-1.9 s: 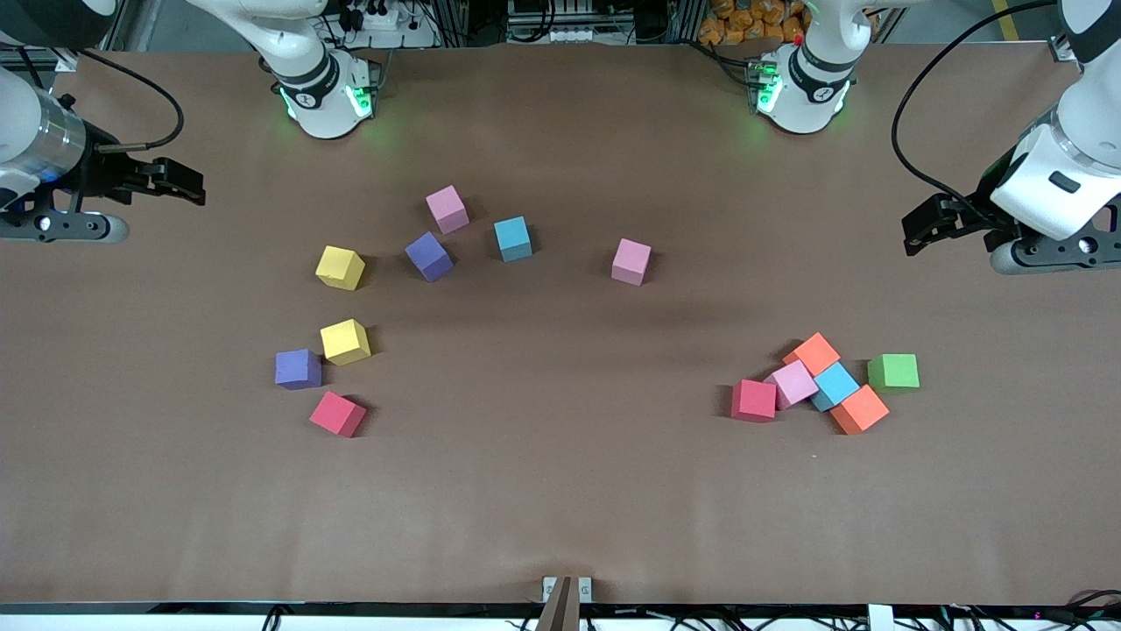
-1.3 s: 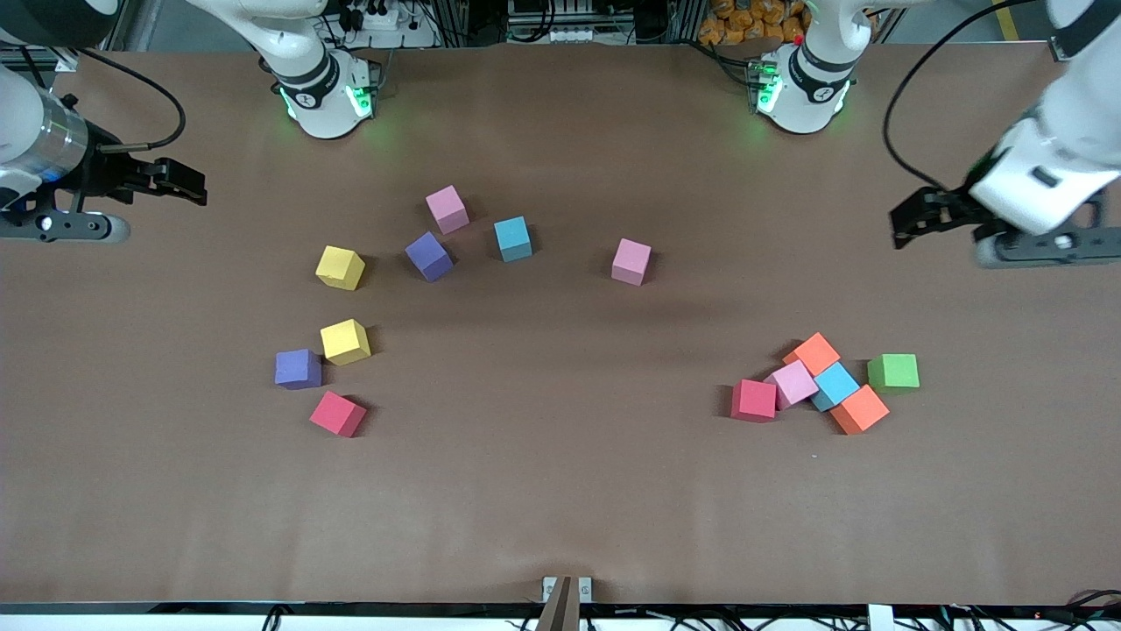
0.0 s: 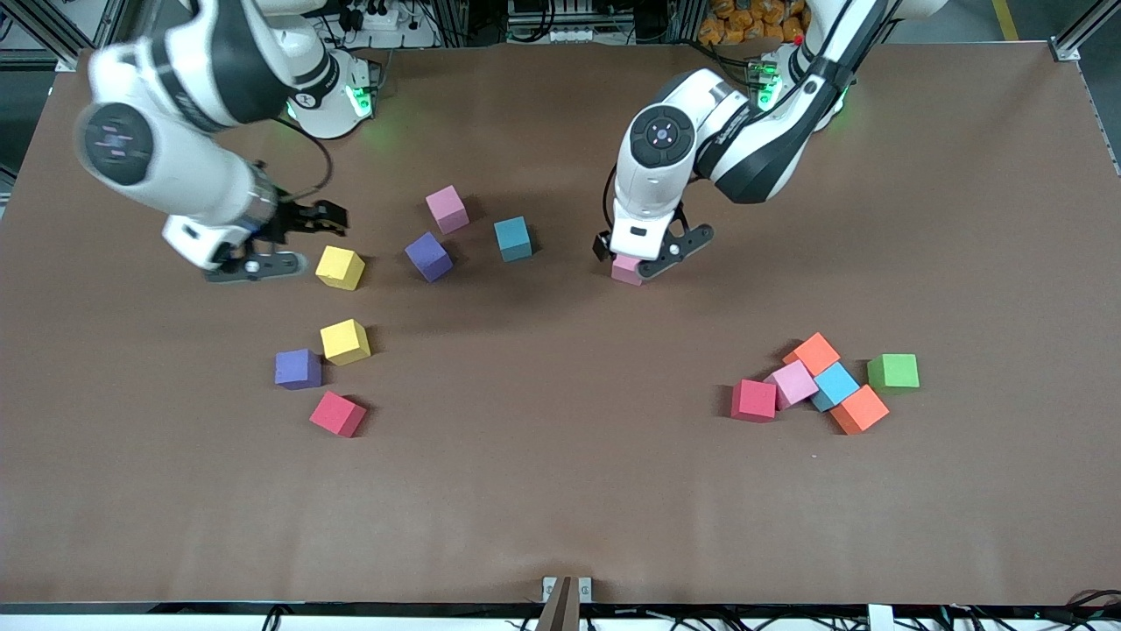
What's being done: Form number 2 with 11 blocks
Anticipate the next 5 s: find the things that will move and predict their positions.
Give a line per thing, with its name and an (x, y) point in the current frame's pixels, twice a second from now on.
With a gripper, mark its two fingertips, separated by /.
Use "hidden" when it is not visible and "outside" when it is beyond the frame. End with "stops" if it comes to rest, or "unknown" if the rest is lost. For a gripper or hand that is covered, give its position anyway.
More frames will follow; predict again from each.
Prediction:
pink block: (631, 261) (631, 261) (629, 264) (628, 264) (616, 252) (588, 221) (575, 199) (557, 170) (554, 167) (554, 170) (559, 177)
robot's left gripper: (613, 256)/(654, 229) (624, 269)/(643, 230) (622, 279)/(635, 240) (623, 280)/(635, 243) (615, 267)/(624, 244) (580, 226)/(584, 201) (575, 209)/(573, 183) (555, 181)/(555, 156) (551, 177)/(552, 153) (550, 180)/(551, 156) (556, 188)/(557, 164)
robot's right gripper: (290, 239)/(345, 232) (372, 244)/(420, 229) (396, 245)/(440, 228) (419, 259)/(459, 242) (415, 264)/(455, 245) (406, 267)/(446, 249) (408, 262)/(448, 243) (411, 263)/(451, 244) (414, 269)/(451, 247) (399, 284)/(435, 259) (395, 284)/(428, 261)

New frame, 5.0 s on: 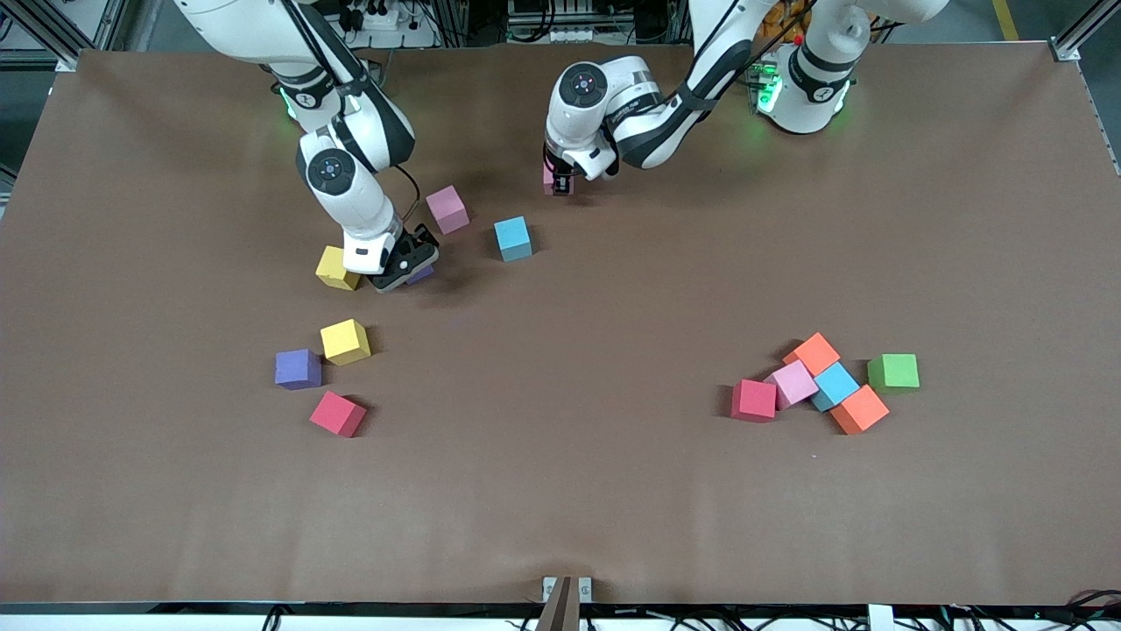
purple block: (415, 263) (414, 258) (427, 246) (454, 225) (483, 198) (512, 170) (519, 172) stops
robot's left gripper: (556, 188)/(556, 164) (553, 186)/(559, 148) (552, 186)/(561, 148) (611, 256)/(622, 213) (711, 334)/(742, 298) (753, 356)/(802, 340) (767, 387)/(819, 381) (738, 392)/(786, 388) (741, 396)/(789, 394) (737, 398)/(787, 399) (735, 402)/(784, 411)
robot's right gripper: (395, 284)/(429, 261) (402, 276)/(425, 264) (424, 257)/(449, 247) (432, 250)/(458, 238) (469, 232)/(483, 209) (520, 186)/(524, 163) (531, 187)/(533, 165) (531, 190)/(533, 168) (533, 188)/(536, 166) (533, 191)/(536, 160) (527, 187)/(532, 151)

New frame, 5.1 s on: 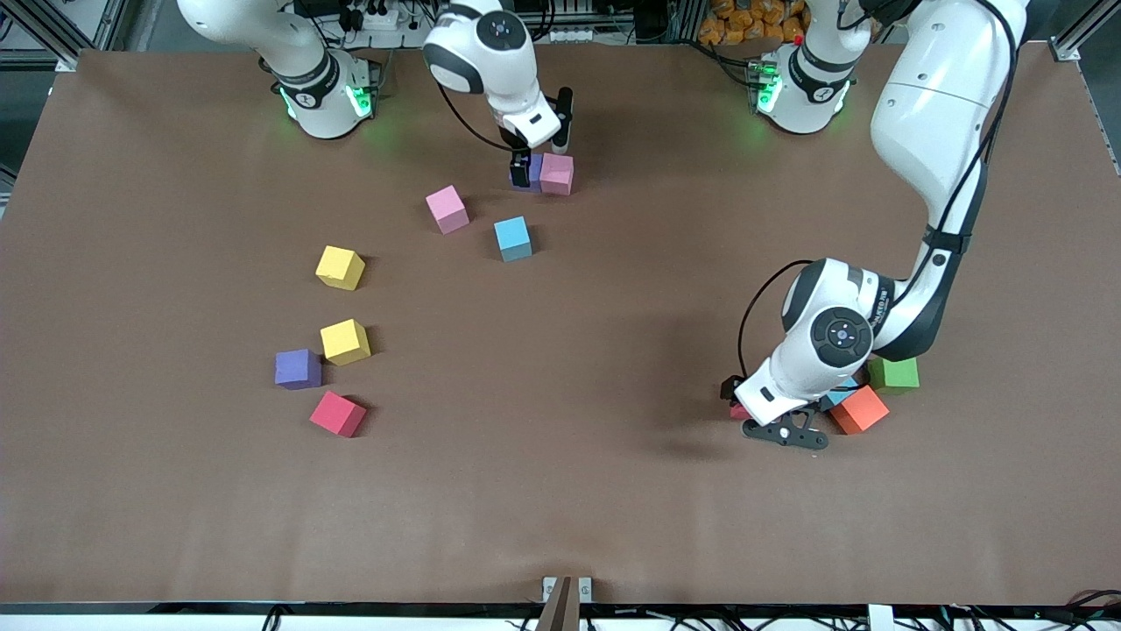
red block: (751, 400) (749, 399) (739, 394) (718, 385) (692, 361) (660, 314) (634, 270) (619, 236) (609, 217) (601, 206) (597, 197)
light blue block: (513, 238) (513, 238) (513, 238) (513, 238) (513, 238) (513, 238) (510, 250) (485, 270) (460, 277) (459, 258) (479, 228)
robot's left gripper: (734, 403)/(783, 412) (722, 403)/(770, 411) (726, 400)/(770, 405) (705, 391)/(734, 385) (677, 366)/(704, 354) (641, 317)/(664, 298) (619, 271)/(637, 250) (616, 246)/(626, 222) (604, 228)/(612, 202) (594, 218)/(600, 192) (591, 209)/(594, 183)
robot's right gripper: (525, 185)/(530, 148) (491, 187)/(502, 146) (475, 221)/(509, 189) (493, 243)/(533, 222) (497, 238)/(538, 221) (496, 242)/(536, 226) (503, 246)/(528, 237) (472, 275)/(496, 266) (438, 284)/(464, 276) (442, 259)/(469, 252) (468, 216)/(495, 212)

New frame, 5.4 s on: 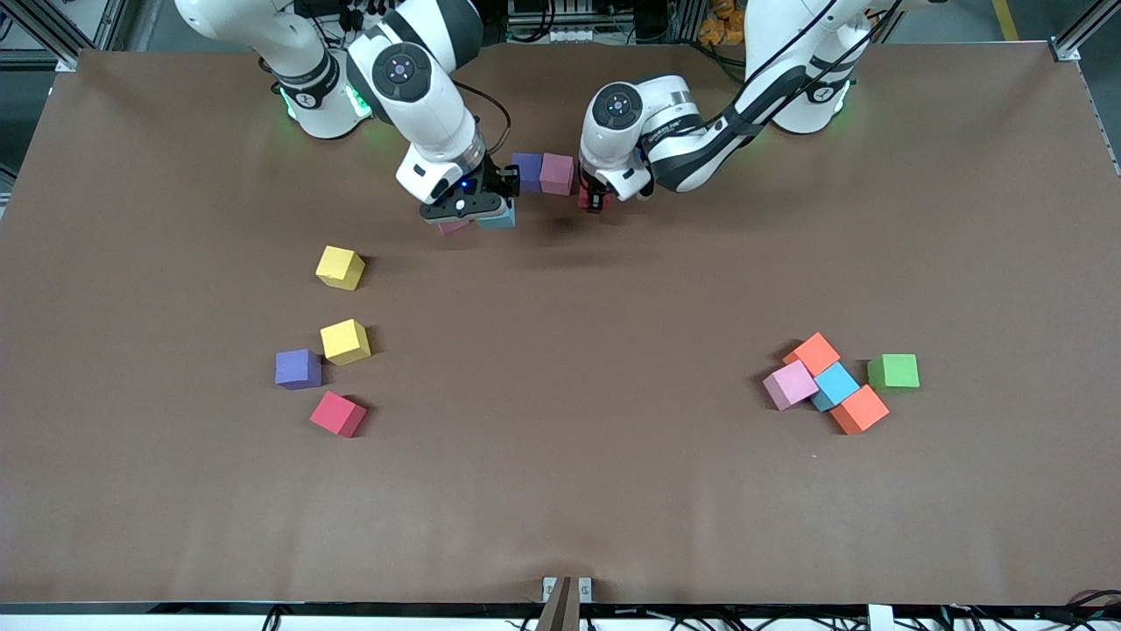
light blue block: (496, 209) (499, 205) (501, 203) (501, 203) (501, 203) (505, 202) (509, 202) (512, 203) (527, 203) (544, 202) (570, 209)
robot's left gripper: (591, 204)/(594, 178) (589, 196)/(591, 170) (589, 195)/(591, 169) (584, 197)/(586, 171) (581, 197)/(583, 171) (578, 199)/(582, 161) (577, 200)/(581, 161) (581, 197)/(587, 158) (585, 204)/(591, 164) (605, 232)/(614, 190) (662, 282)/(680, 239)
robot's right gripper: (481, 207)/(508, 203) (485, 204)/(511, 201) (488, 202)/(514, 198) (488, 201)/(514, 198) (487, 202)/(513, 198) (491, 199)/(517, 196) (498, 198)/(523, 195) (500, 200)/(525, 198) (504, 205)/(530, 203) (529, 198)/(554, 199) (561, 206)/(585, 209)

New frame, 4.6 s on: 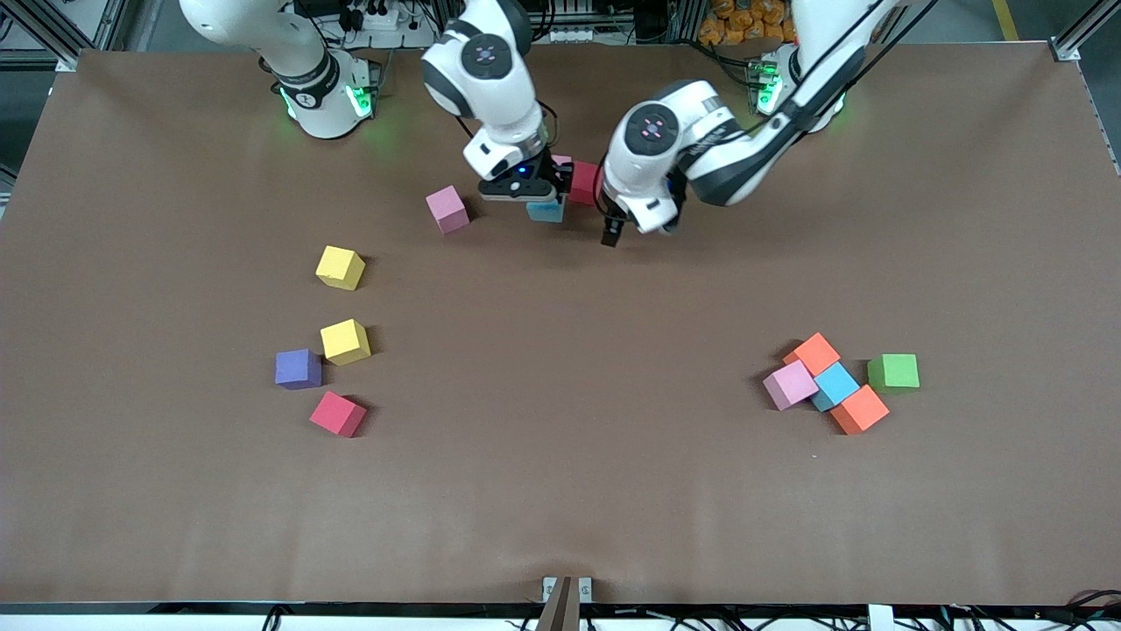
light blue block: (546, 202) (573, 210) stops
robot's left gripper: (609, 237)/(619, 194) (672, 291)/(691, 249) (721, 328)/(757, 297) (761, 331)/(811, 331) (792, 333)/(840, 357) (786, 351)/(830, 382) (772, 359)/(812, 391) (774, 366)/(811, 399) (766, 370)/(802, 403) (758, 379)/(783, 400) (684, 361)/(714, 374)
robot's right gripper: (534, 199)/(559, 200) (563, 207)/(587, 210) (567, 204)/(590, 208) (569, 204)/(592, 207) (569, 203)/(592, 207) (558, 205)/(599, 213) (534, 221)/(579, 229) (484, 240)/(532, 235) (443, 236)/(486, 217) (429, 221)/(469, 199) (427, 217)/(465, 197)

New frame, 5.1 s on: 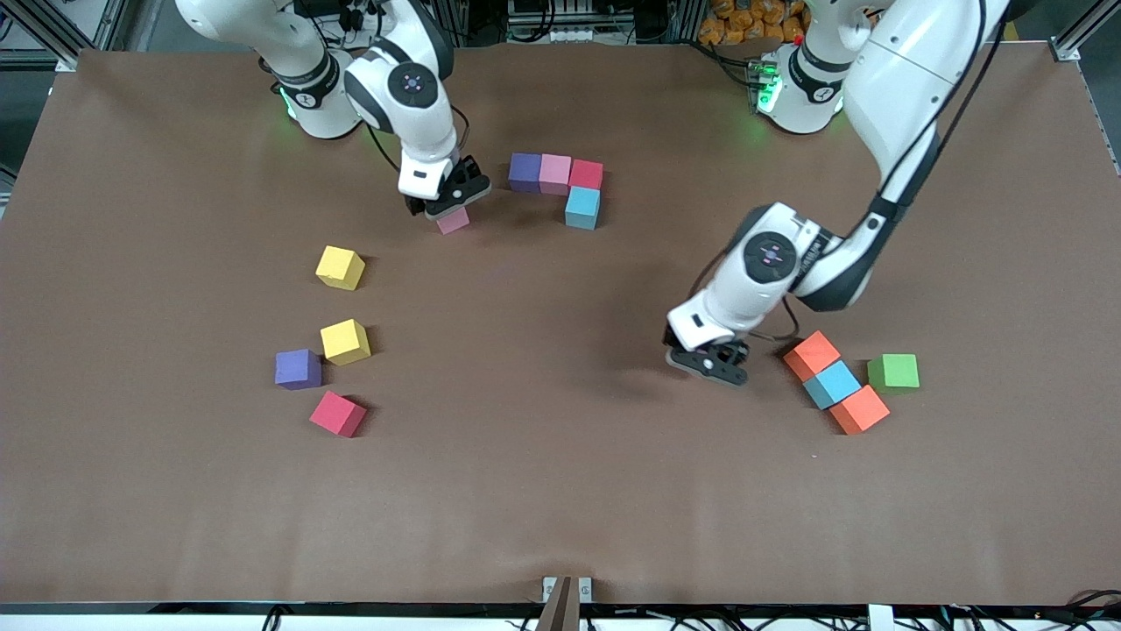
pink block: (447, 209) (447, 209) (444, 210) (435, 215) (429, 213) (430, 209) (437, 203) (445, 197) (459, 187) (466, 182) (449, 206)
robot's left gripper: (677, 356)/(707, 368) (619, 308)/(650, 308) (584, 268)/(614, 266) (569, 249)/(599, 249) (567, 244)/(596, 244) (565, 238)/(594, 239) (566, 238)/(594, 239) (566, 238)/(594, 239) (566, 239)/(594, 239) (557, 242)/(599, 240) (571, 260)/(617, 253)
robot's right gripper: (428, 215)/(466, 195) (441, 210)/(479, 191) (440, 211)/(478, 192) (425, 225)/(462, 205) (417, 233)/(456, 213) (407, 236)/(446, 218) (414, 219)/(456, 212) (425, 208)/(467, 205) (443, 190)/(484, 185) (450, 184)/(489, 172) (436, 211)/(461, 203)

